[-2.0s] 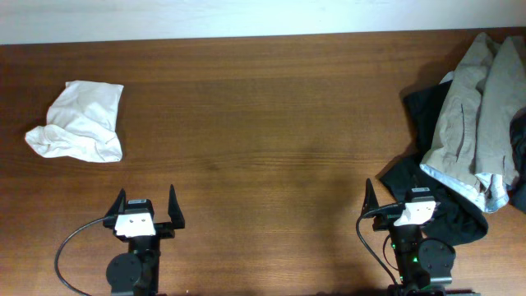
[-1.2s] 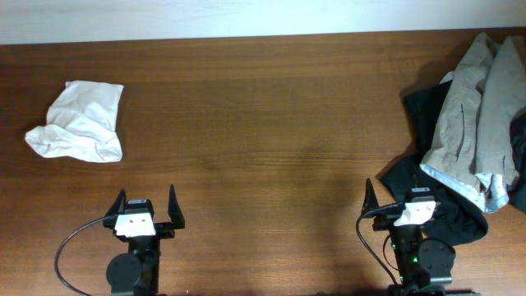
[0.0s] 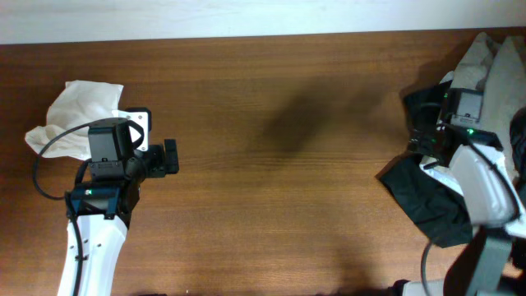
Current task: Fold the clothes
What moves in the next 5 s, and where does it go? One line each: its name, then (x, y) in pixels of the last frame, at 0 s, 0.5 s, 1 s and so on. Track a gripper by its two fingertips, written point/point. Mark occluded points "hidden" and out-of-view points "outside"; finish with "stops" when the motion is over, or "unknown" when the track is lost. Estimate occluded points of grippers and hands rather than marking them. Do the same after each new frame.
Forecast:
khaki shorts: (481, 123) (482, 123) (482, 123) (442, 121) (376, 124) (311, 127) (267, 70) (234, 62) (234, 70) (233, 72) (227, 83)
dark shorts with grey waistband: (436, 174) (435, 174) (434, 174) (388, 170) (321, 172) (253, 174) (238, 136) (230, 136) (229, 136) (267, 139) (433, 151)
robot's left gripper: (127, 148)/(172, 146) (127, 146)/(171, 145) (128, 148)/(171, 147) (128, 149)/(172, 147) (160, 140)/(199, 140) (205, 133)/(225, 129) outside outside outside outside (155, 10)/(155, 10)
robot's right gripper: (421, 138)/(463, 150) (444, 144)/(471, 155) (432, 157)/(433, 158) (322, 88)/(322, 87) (366, 88)/(413, 86) (425, 105)/(471, 120) (369, 130)/(402, 133) (249, 146)/(273, 135) (345, 116)/(360, 117) (258, 143)/(259, 143) (474, 132)/(492, 142)

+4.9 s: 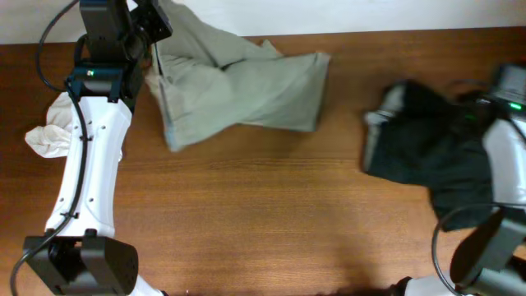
khaki shorts: (228, 82) (223, 85) (219, 87) (217, 101) (214, 114) (213, 120) (218, 109) (234, 78) (263, 36) (267, 76) (261, 117)
dark shorts with grey waistband: (429, 148) (448, 164) (456, 170) stops
robot's left gripper: (151, 2)/(151, 2) (133, 62)/(155, 55) (159, 138)/(174, 135) (168, 146)/(168, 146) (174, 204)/(174, 204) (175, 203)/(175, 203) (177, 167)/(177, 167) (110, 9)/(110, 9) outside (194, 127)/(194, 127) (169, 185)/(169, 185)
robot's right gripper: (473, 127)/(473, 127) (380, 115)/(414, 118) (365, 117)/(402, 118) (367, 118)/(400, 118) (300, 92)/(327, 93) (298, 91)/(312, 95) (332, 76)/(332, 76) (435, 14)/(435, 14) outside (392, 148)/(392, 148) (392, 135)/(392, 135)

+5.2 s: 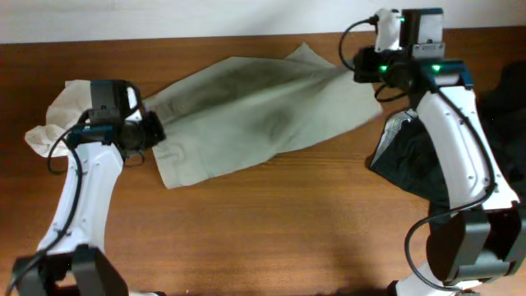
khaki shorts: (259, 113) (253, 100) (263, 113) (274, 129) (231, 132) (205, 122) (215, 111) (230, 113) (225, 115) (140, 120) (61, 126)
robot's left gripper: (154, 136)/(154, 136) (150, 118)/(179, 101) (174, 162)/(204, 151) (182, 151)/(204, 142) (143, 112)/(143, 112) (142, 105)/(142, 105) (196, 63)/(196, 63) (242, 89)/(243, 89) (177, 130)/(208, 112) (154, 98)/(154, 98) outside/(0, 124)
robot's right gripper: (358, 56)/(358, 56) (333, 74)/(367, 74) (353, 127)/(354, 127) (337, 91)/(372, 92) (225, 156)/(225, 156) (311, 125)/(313, 125) (261, 154)/(263, 154) (314, 116)/(324, 116) (286, 89)/(305, 81) (297, 101)/(313, 95) (300, 105)/(318, 98)

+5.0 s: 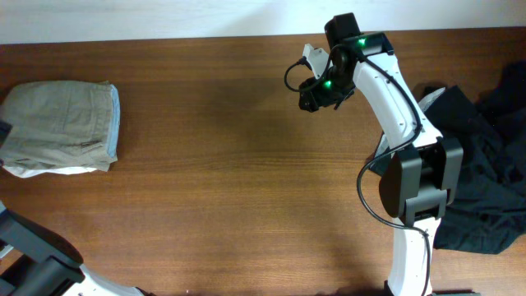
robot's left gripper: outside (16, 180)/(21, 175) (185, 75)/(224, 79) (137, 160)/(178, 154) (118, 203)/(170, 205) (118, 203)/(170, 205) (118, 203)/(170, 205) (126, 182)/(174, 183) (133, 188)/(178, 188) stops
robot's right gripper: (300, 105)/(317, 98) (301, 108)/(320, 102) (296, 87)/(329, 86) (377, 129)/(417, 132) (375, 204)/(419, 200) (367, 181)/(414, 169) stops

